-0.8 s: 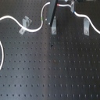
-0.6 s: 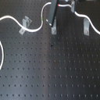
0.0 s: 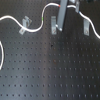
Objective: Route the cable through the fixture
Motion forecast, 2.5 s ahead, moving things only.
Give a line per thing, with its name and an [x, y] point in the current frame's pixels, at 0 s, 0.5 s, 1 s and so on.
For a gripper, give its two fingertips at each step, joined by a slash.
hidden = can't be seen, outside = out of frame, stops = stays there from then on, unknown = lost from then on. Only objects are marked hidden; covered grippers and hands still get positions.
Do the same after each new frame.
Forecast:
robot gripper: [77, 12]/[77, 9] [80, 15]/[80, 12] [81, 17]/[81, 13] [81, 17]/[81, 14] [79, 18]/[79, 15] [77, 20]/[77, 17]

